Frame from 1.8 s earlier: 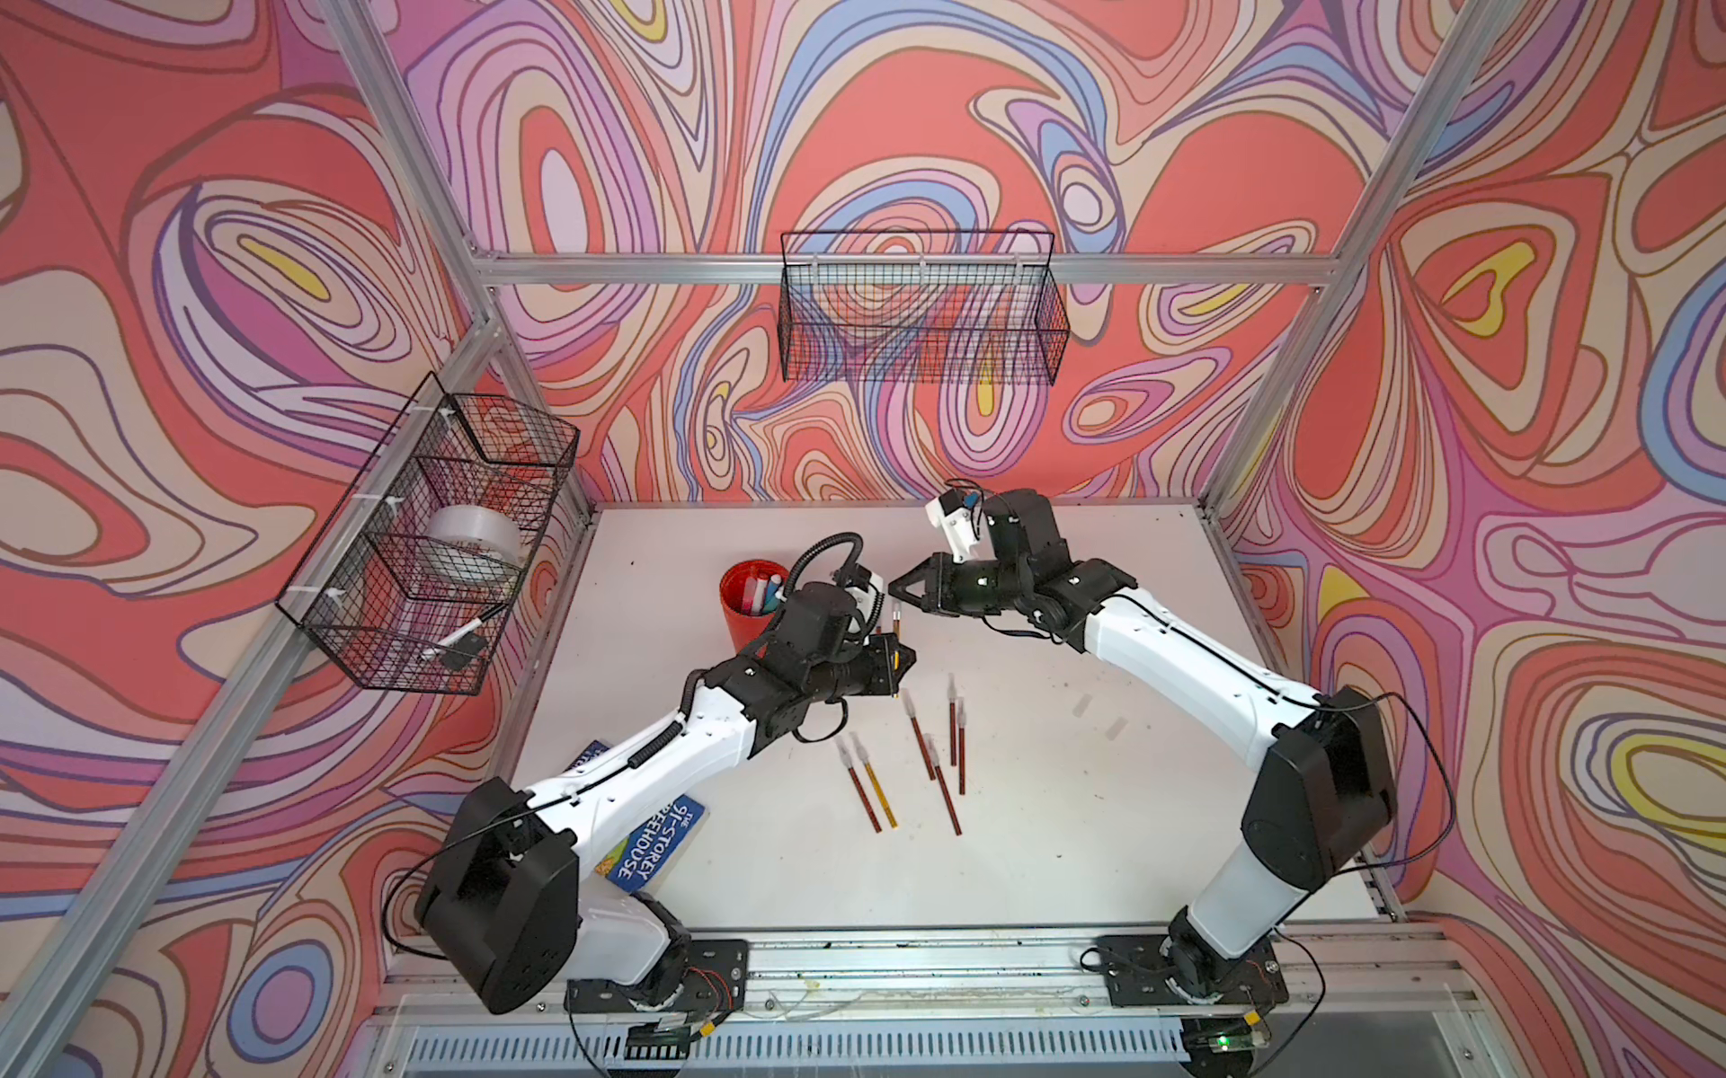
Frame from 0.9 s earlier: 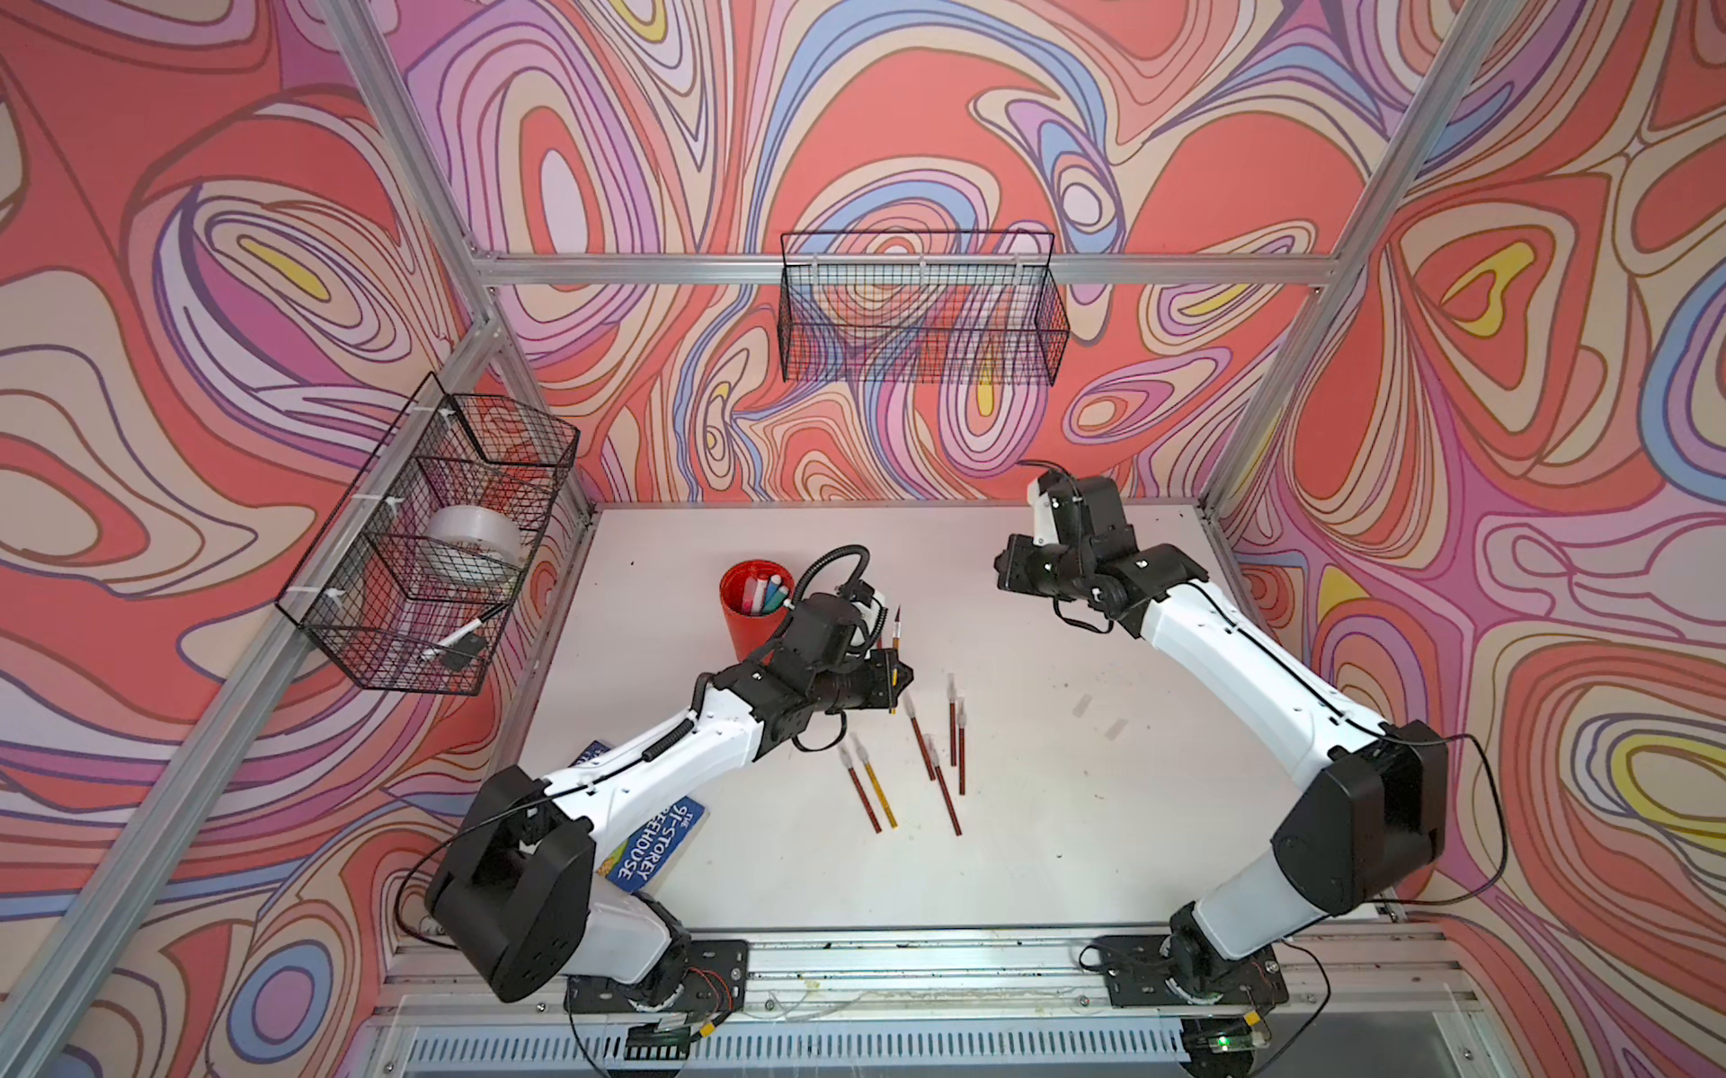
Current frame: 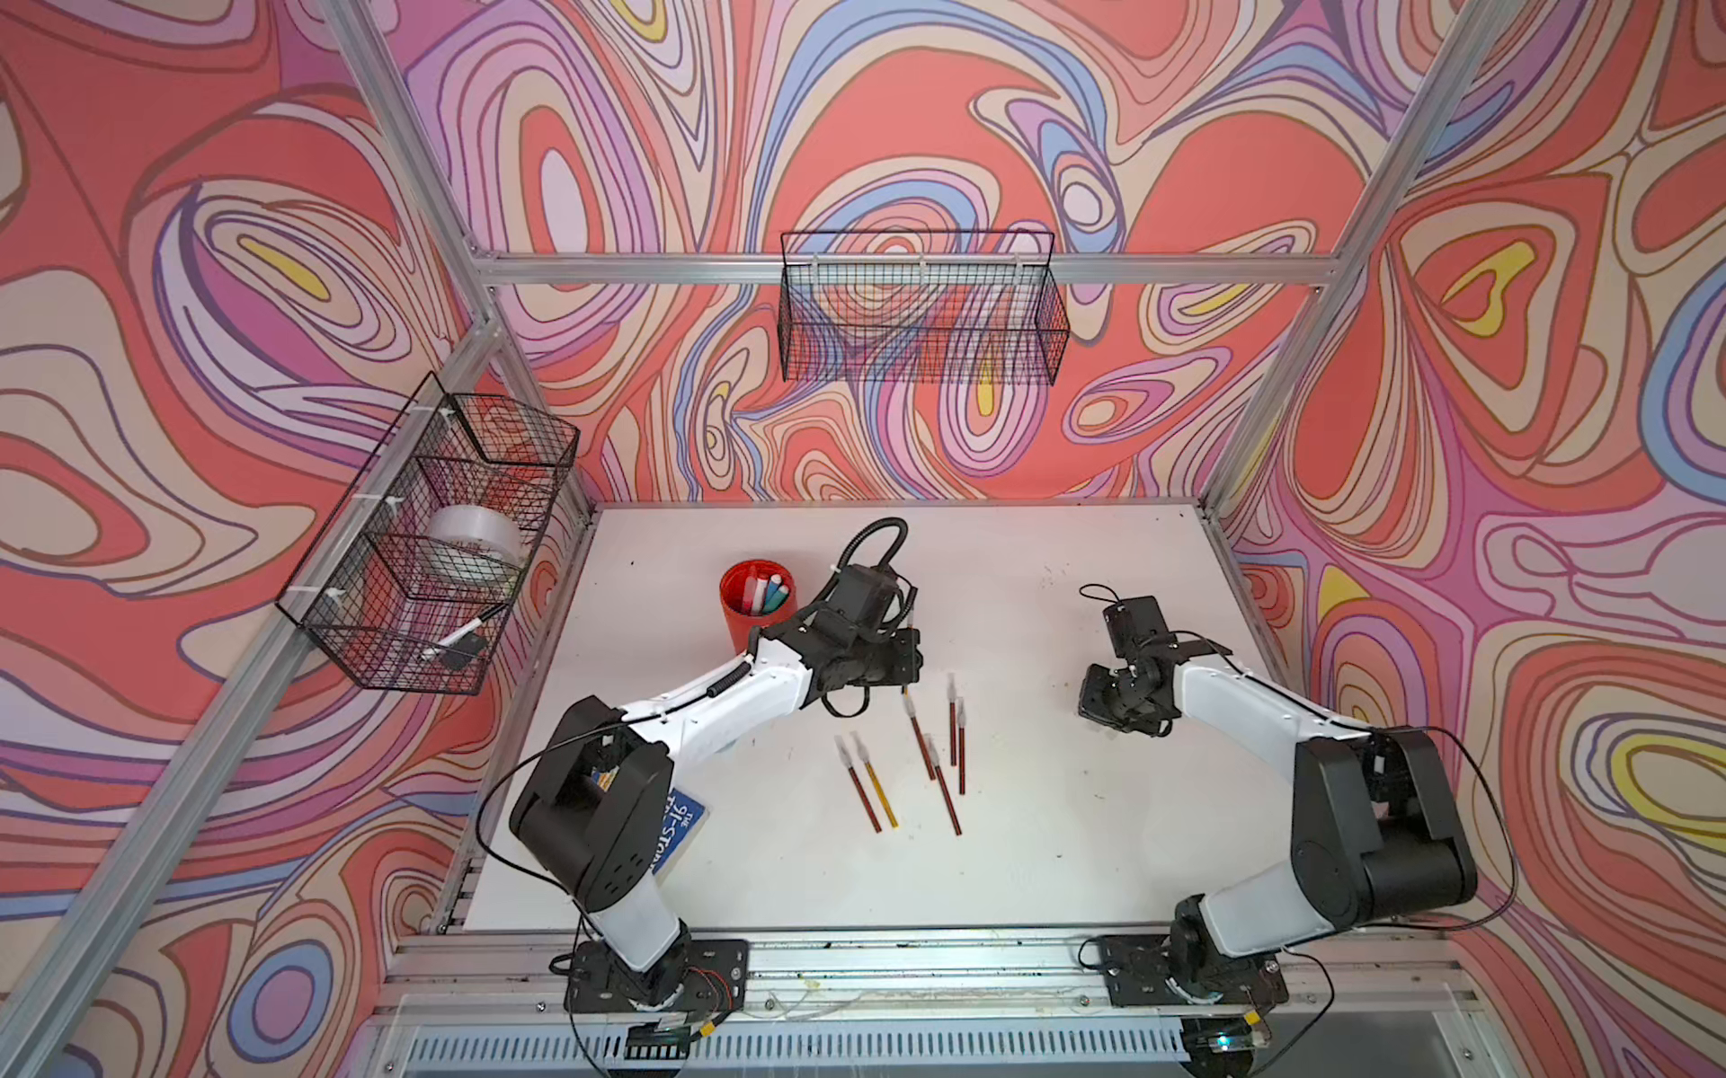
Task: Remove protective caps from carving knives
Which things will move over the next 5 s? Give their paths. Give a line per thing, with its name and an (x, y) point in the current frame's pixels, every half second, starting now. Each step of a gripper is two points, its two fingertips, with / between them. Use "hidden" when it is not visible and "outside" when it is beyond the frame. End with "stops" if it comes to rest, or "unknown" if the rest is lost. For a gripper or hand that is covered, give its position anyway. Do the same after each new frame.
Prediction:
robot's left gripper: (918, 662)/(922, 662) (916, 663)/(920, 663) (919, 648)/(924, 648) (912, 647)/(916, 647) (913, 654)/(917, 654) (902, 654)/(912, 654) (904, 654)/(916, 654) (901, 614)/(917, 612) (819, 654)/(844, 649) (697, 713)/(752, 686) (695, 717)/(749, 688)
robot's right gripper: (1096, 714)/(1099, 715) (1095, 710)/(1104, 714) (1095, 704)/(1105, 708) (1097, 685)/(1107, 689) (1094, 686)/(1105, 690) (1094, 686)/(1104, 690) (1095, 682)/(1105, 686) (1069, 677)/(1080, 680) (928, 726)/(938, 723) (866, 751)/(877, 746) (861, 761)/(872, 755)

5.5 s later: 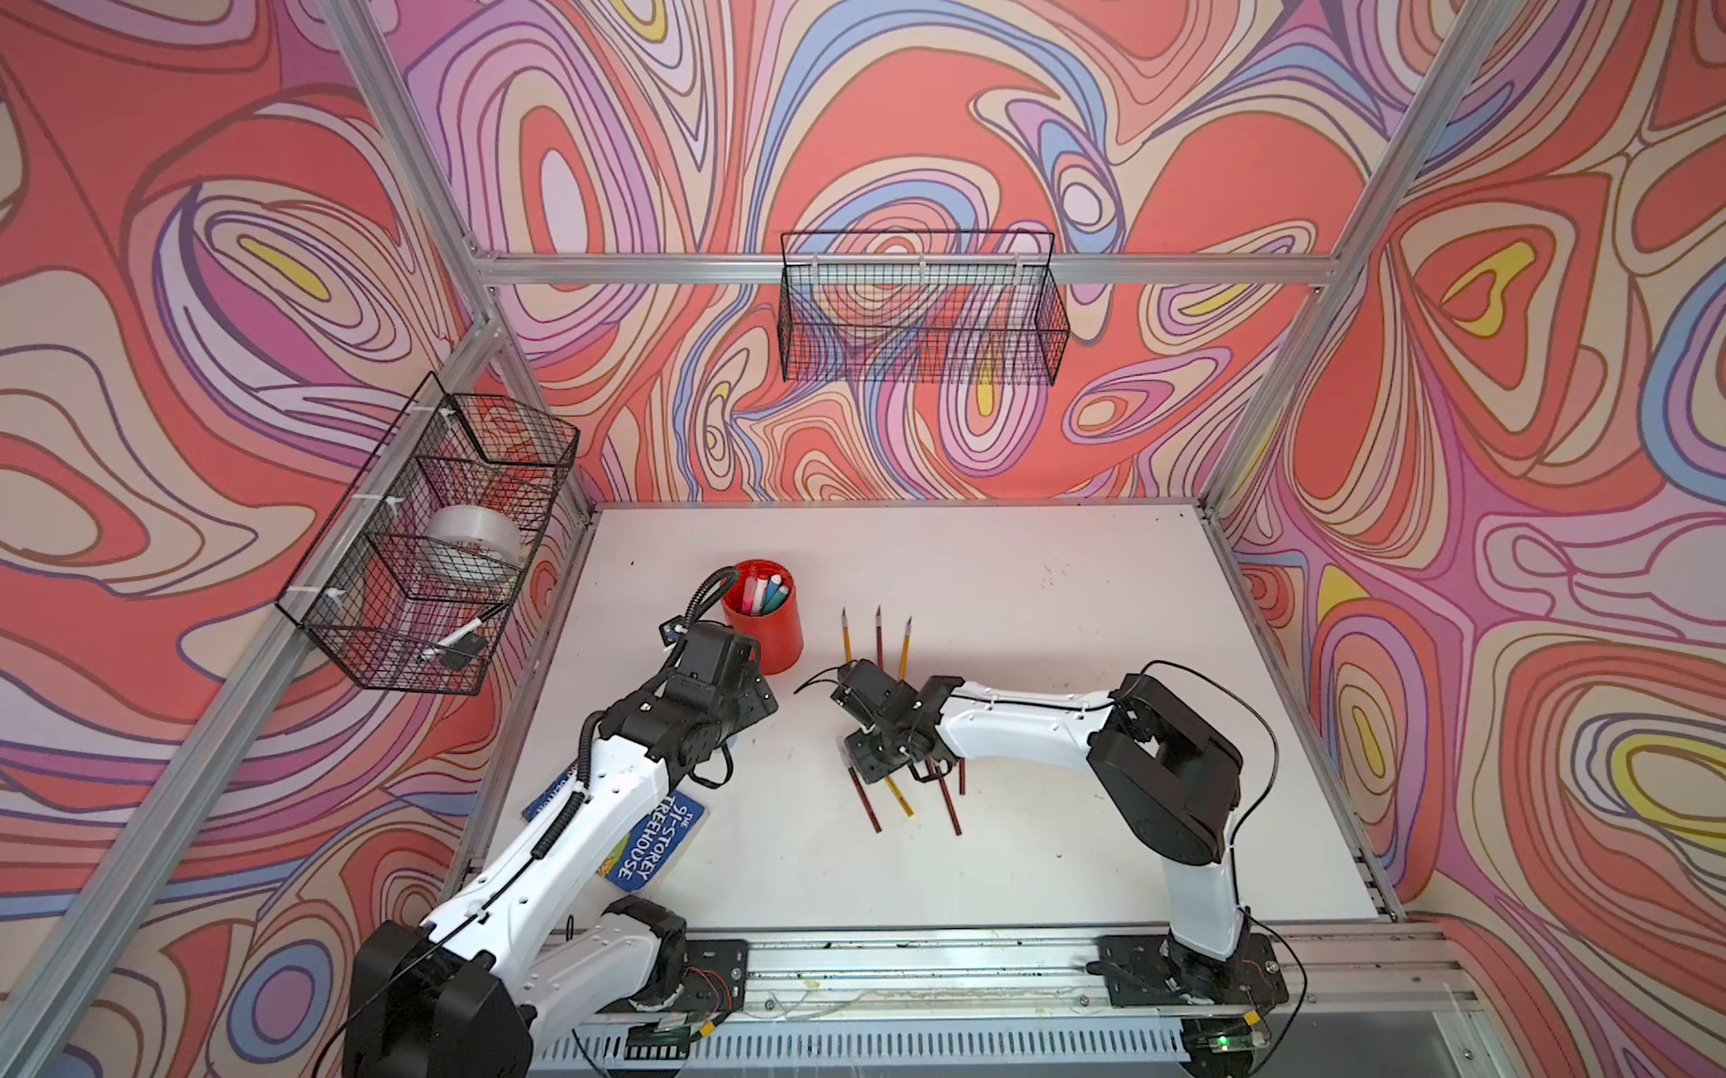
gold carving knife: (887, 776) (895, 722) (893, 692) (891, 662) stops
robot's left gripper: (704, 714)/(757, 686) (743, 695)/(792, 673) (852, 671)/(895, 663) (902, 646)/(914, 644) (905, 646)/(908, 645) stops
robot's right gripper: (868, 755)/(873, 752) (877, 695)/(884, 694) (882, 621)/(886, 622) (879, 616)/(883, 617) (882, 609)/(894, 612) (883, 591)/(895, 594) (883, 593)/(885, 593) (887, 557)/(889, 557) (956, 541)/(959, 542) (1091, 673)/(1094, 674) (1100, 700)/(1104, 701)

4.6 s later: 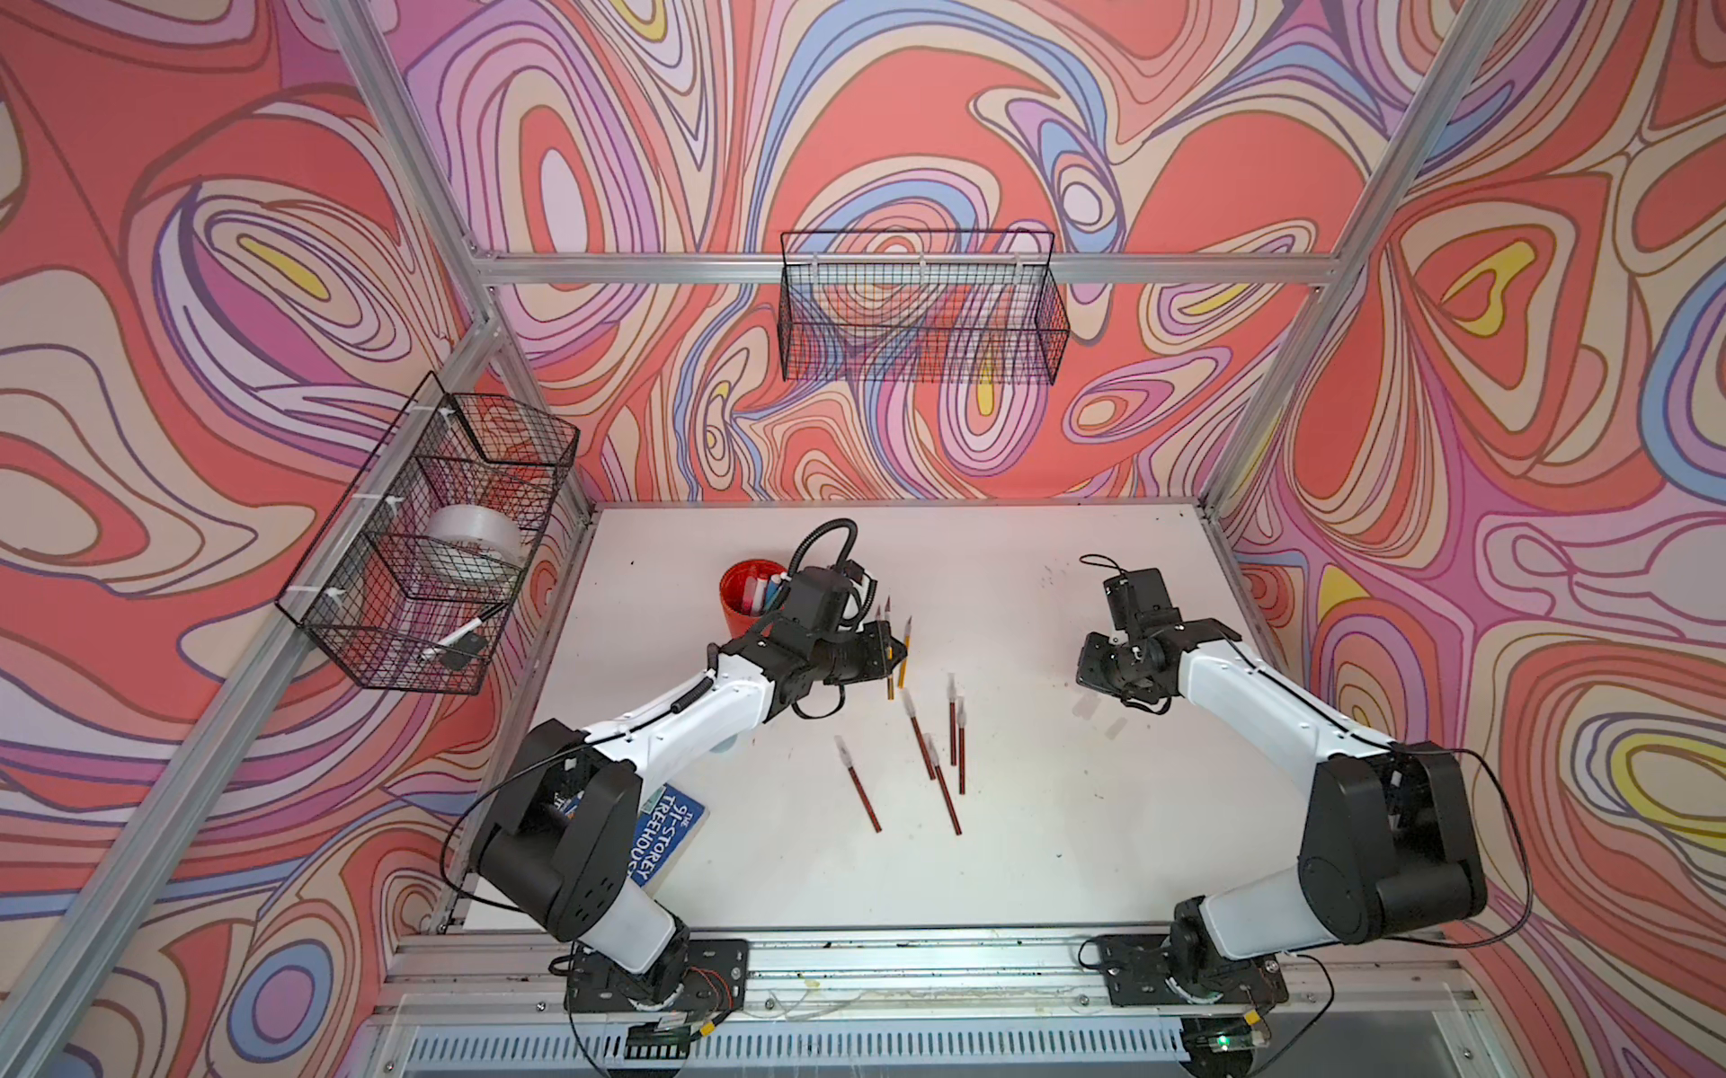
gold carving knife: (887, 647) (887, 649) (885, 649) (885, 652) (906, 648) (924, 645) stops
robot's left gripper: (902, 653)/(906, 652) (900, 654)/(904, 653) (899, 656)/(902, 655) (898, 657)/(902, 656) (928, 646)/(931, 646) (938, 645)/(941, 645) (931, 646)/(939, 646) (928, 644)/(942, 643) (932, 637)/(951, 637) (883, 660)/(903, 660) (824, 713)/(851, 709)
robot's right gripper: (1095, 676)/(1099, 677) (1100, 705)/(1104, 706) (1096, 707)/(1104, 710) (1094, 701)/(1103, 705) (1078, 681)/(1088, 685) (1069, 675)/(1079, 679) (1065, 675)/(1075, 680) (1064, 675)/(1074, 680) (1059, 685)/(1070, 690) (1027, 697)/(1040, 701) (982, 728)/(996, 729)

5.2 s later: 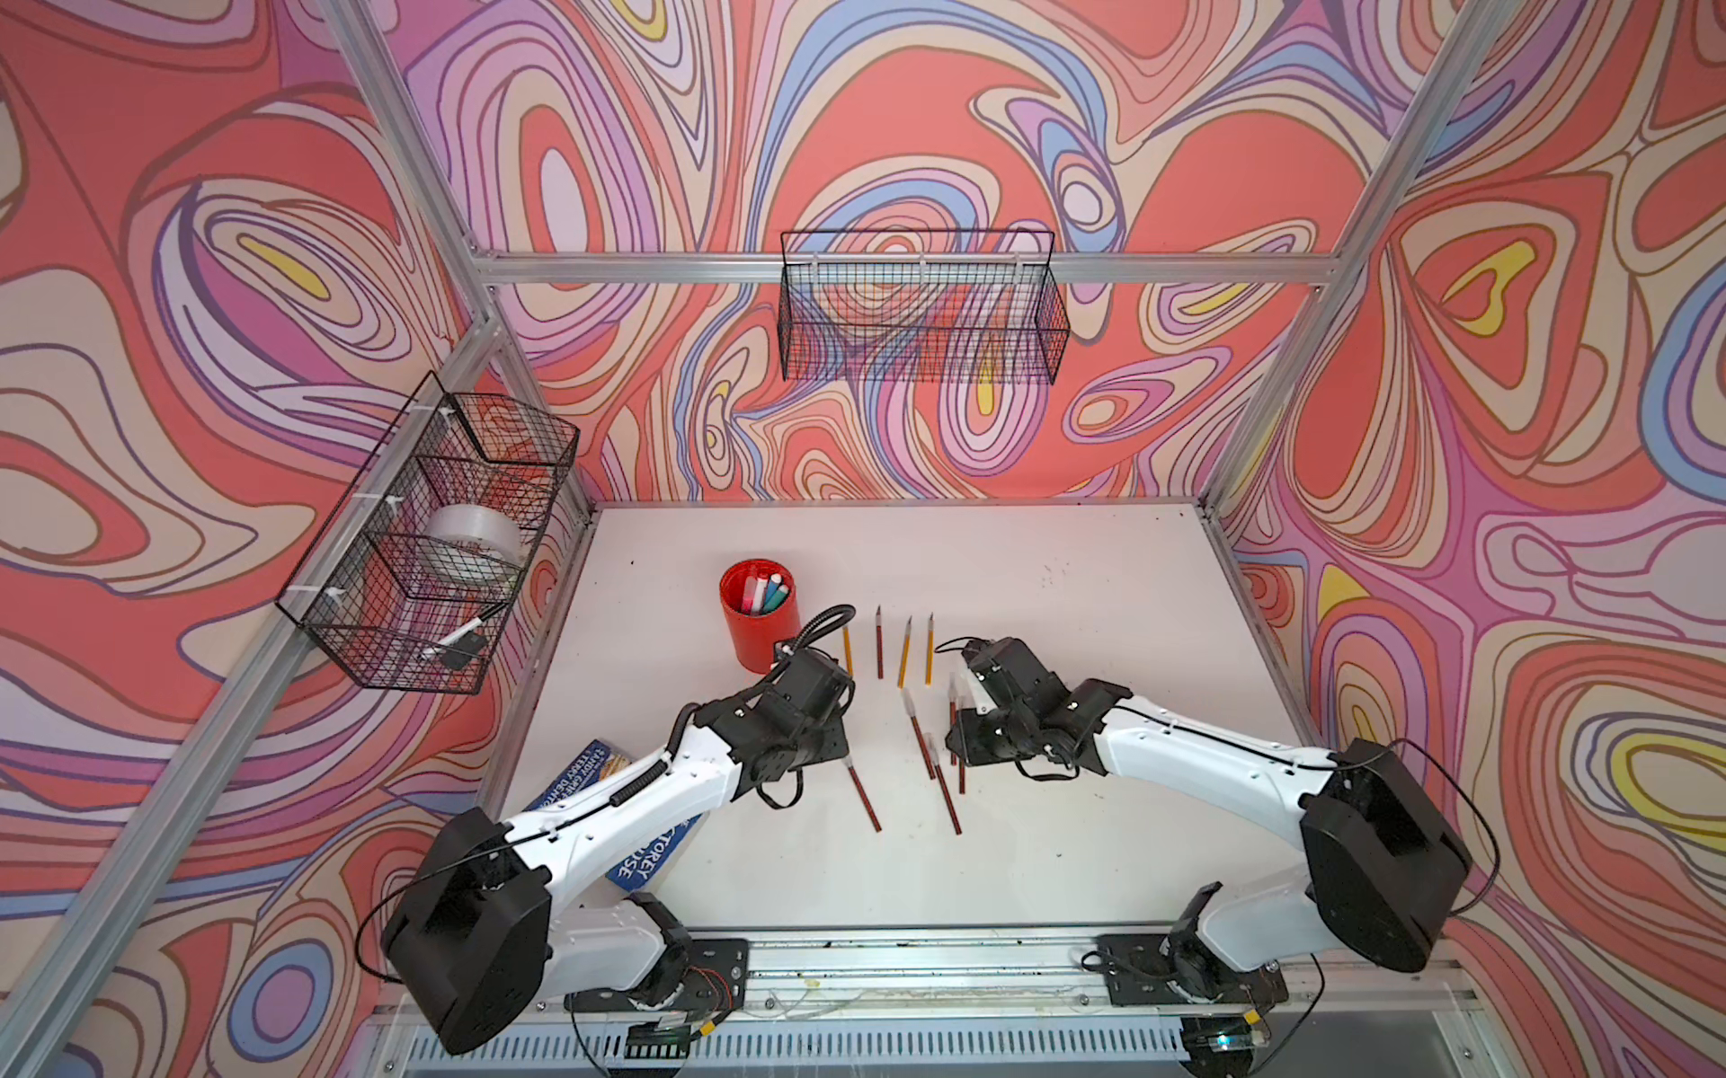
clear protective cap: hidden (841, 747) hidden hidden hidden hidden hidden (863, 720) (866, 720) hidden hidden
robot's left gripper: (807, 736)/(839, 729) (765, 775)/(809, 757) (726, 809)/(777, 783) (709, 814)/(762, 787) (711, 804)/(765, 778) (757, 772)/(805, 752) (771, 745)/(817, 727) (780, 741)/(822, 725) (794, 750)/(832, 738) (844, 728)/(881, 723) (847, 741)/(879, 739)
robot's right gripper: (947, 744)/(961, 742) (875, 777)/(890, 772) (843, 780)/(858, 773) (834, 774)/(845, 769) (838, 771)/(844, 769) (870, 757)/(875, 755) (877, 753)/(882, 751) (872, 723)/(872, 723) (885, 711)/(886, 711) (933, 687)/(933, 687) (956, 678)/(957, 678)

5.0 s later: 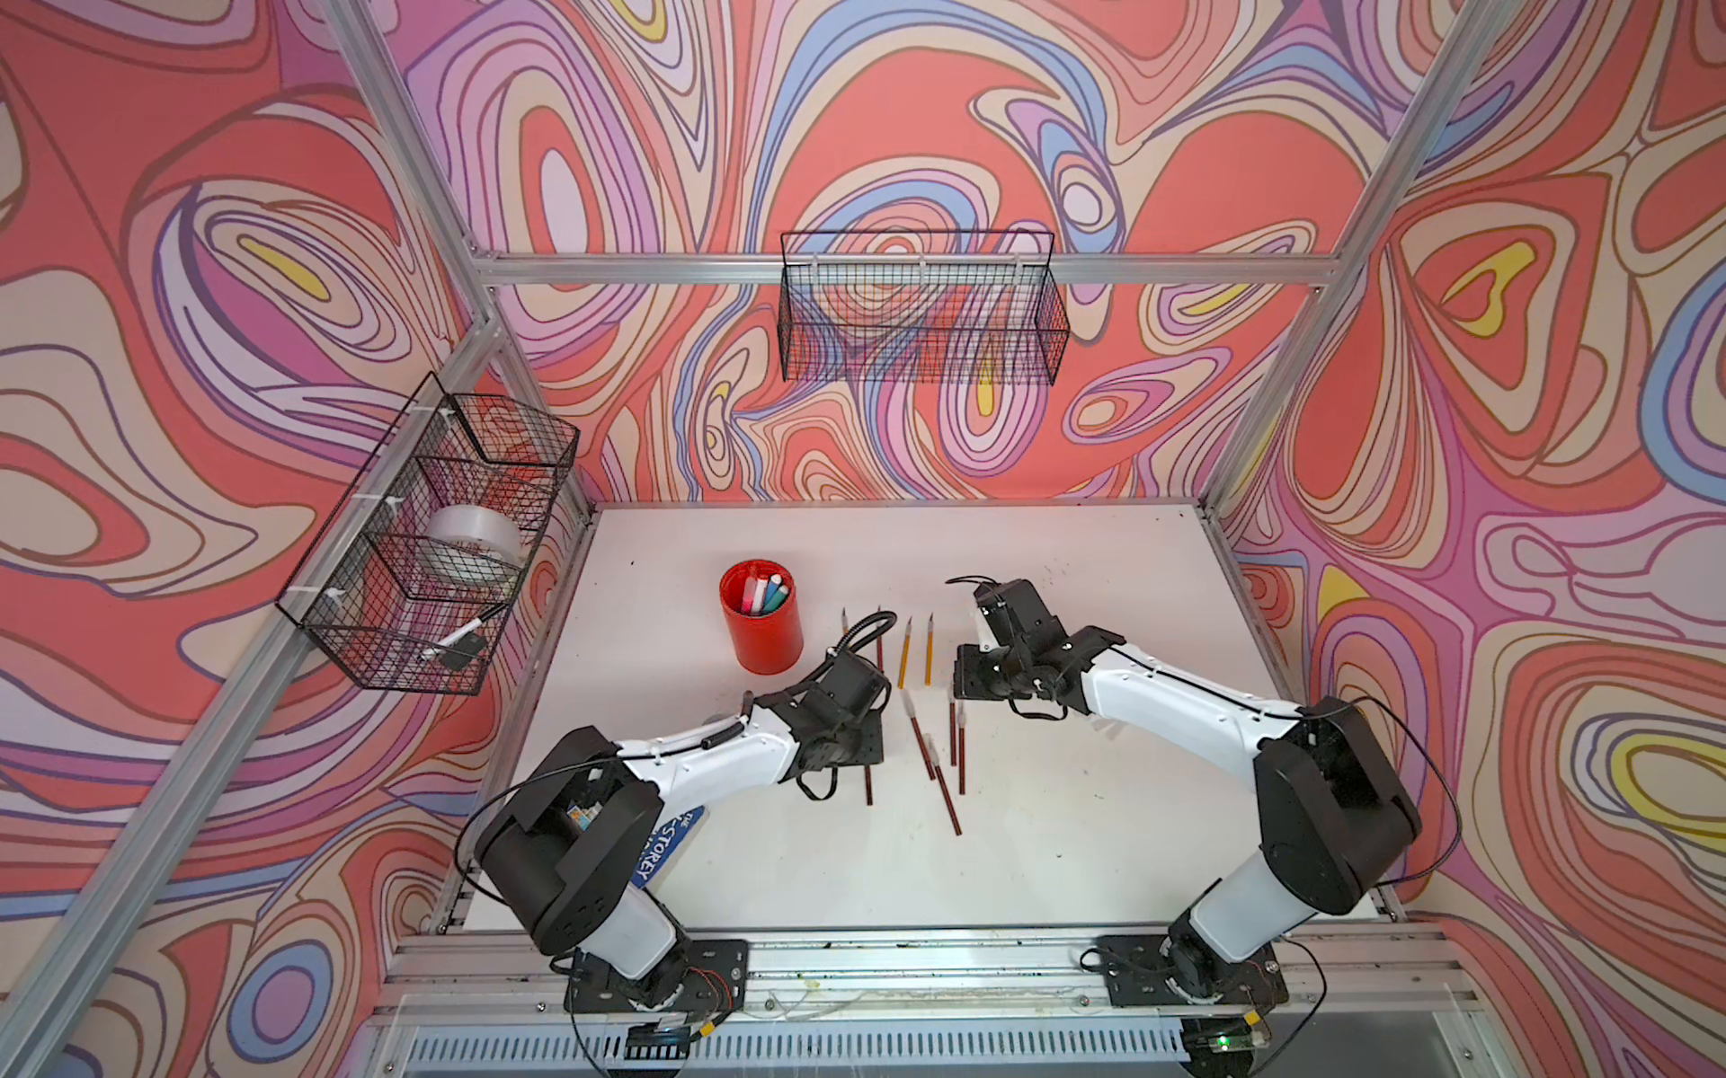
red carving knife: (866, 760) (860, 763) (872, 765) (901, 748) (921, 736) (924, 734) (925, 732) (925, 723) (923, 740) (919, 755) (912, 743)
robot's left gripper: (847, 741)/(879, 739) (856, 753)/(869, 752) (871, 748)/(874, 748) (910, 729)/(913, 729) (927, 719)/(930, 720) (932, 714)/(935, 714) (932, 714)/(934, 714) (932, 704)/(934, 704) (930, 701)/(932, 701) (924, 743)/(926, 743) (916, 723)/(919, 723)
robot's right gripper: (956, 678)/(957, 678) (971, 687)/(972, 687) (974, 690)/(975, 690) (943, 677)/(954, 679) (926, 674)/(939, 678) (924, 676)/(934, 679) (924, 677)/(928, 678) (926, 663)/(930, 665) (926, 655)/(930, 656) (958, 581)/(962, 583) (1039, 659)/(1045, 660)

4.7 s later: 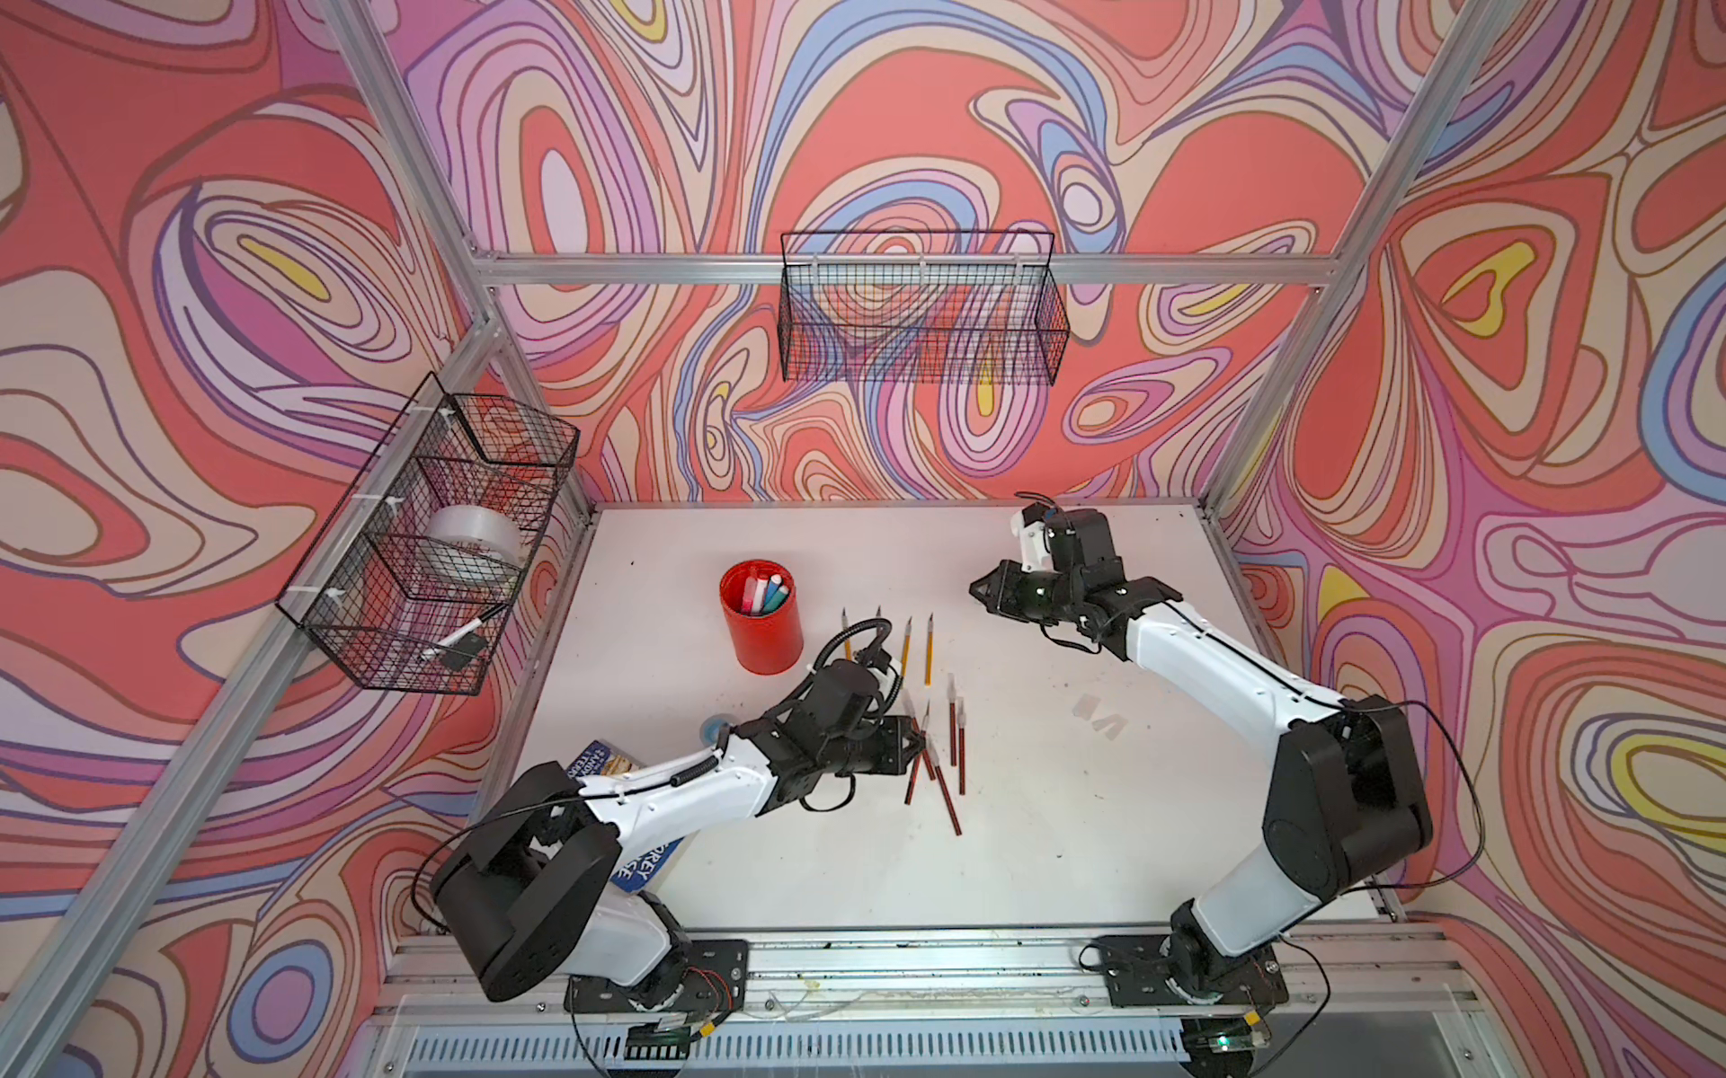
red carving knife: (917, 757) (909, 736) (909, 736) (909, 736) (910, 734) (912, 730) (912, 730) (911, 729) (911, 723) (917, 709) (968, 671)
robot's left gripper: (921, 744)/(924, 744) (914, 721)/(916, 722) (914, 721)/(917, 721) (913, 721)/(916, 722) (912, 721)/(915, 721) (916, 717)/(919, 717) (919, 713)/(921, 713) (915, 712)/(918, 713) (912, 709)/(914, 709) (894, 702)/(928, 702) (853, 706)/(895, 704)
robot's right gripper: (974, 588)/(979, 590) (1079, 683)/(1085, 684) (1101, 710)/(1107, 712) (1091, 711)/(1103, 715) (1083, 708)/(1099, 714) (1007, 661)/(1028, 670) (933, 673)/(950, 679) (899, 692)/(913, 696) (904, 694)/(907, 695) (914, 672)/(918, 673) (967, 647)/(970, 648)

